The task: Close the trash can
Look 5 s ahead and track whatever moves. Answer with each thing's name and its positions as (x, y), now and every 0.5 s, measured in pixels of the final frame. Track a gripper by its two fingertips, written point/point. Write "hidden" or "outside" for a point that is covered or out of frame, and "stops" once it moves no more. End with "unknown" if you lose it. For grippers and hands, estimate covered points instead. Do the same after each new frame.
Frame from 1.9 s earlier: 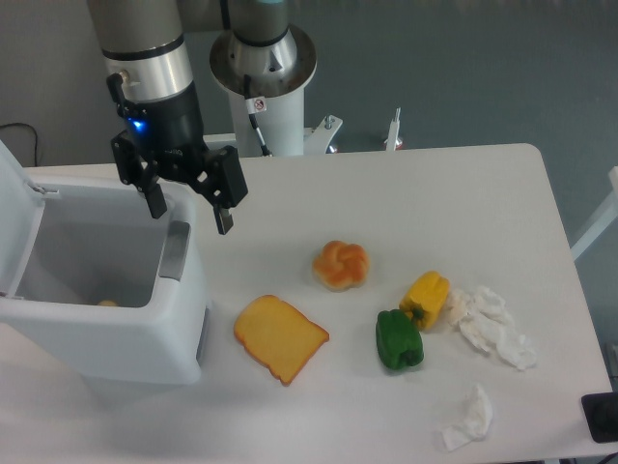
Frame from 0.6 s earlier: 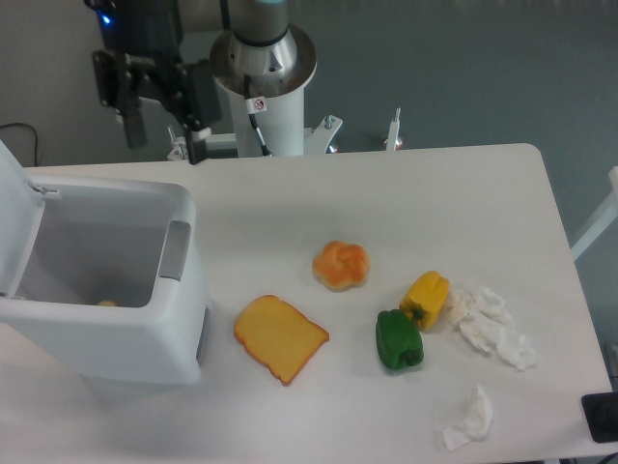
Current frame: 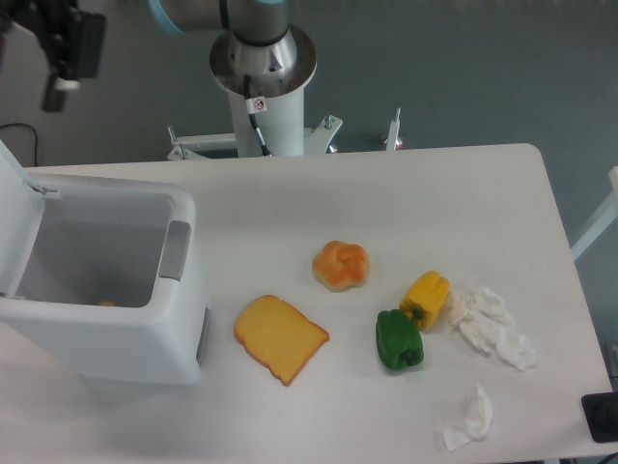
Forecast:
white trash can lid: (14, 218) (14, 218) (14, 218) (14, 218) (14, 216) (14, 207) (19, 205) (33, 217) (50, 232) (61, 234) (70, 237)
gripper: (45, 107)/outside outside outside outside outside outside outside (30, 190)/outside (71, 203)/(4, 163) (95, 214)/(28, 175) (120, 223)/(53, 187)

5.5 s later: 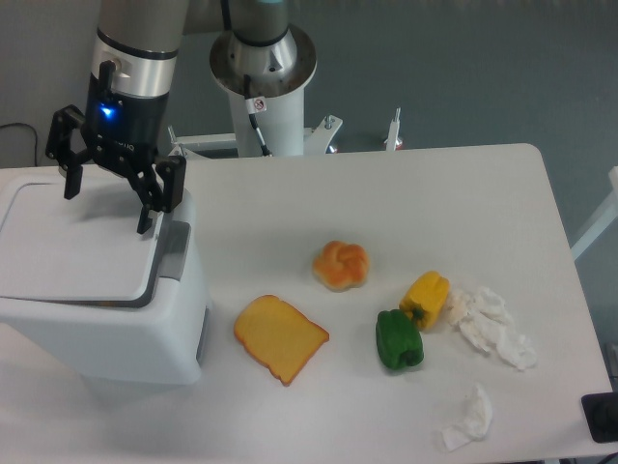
gripper: (144, 228)/(76, 197) (145, 232)/(77, 201) (147, 243)/(77, 215) (148, 248)/(77, 220) (149, 252)/(79, 224) (150, 252)/(81, 224) (151, 250)/(81, 222) (173, 245)/(101, 220) (285, 219)/(208, 208) (425, 183)/(357, 189) (521, 125)/(453, 129)

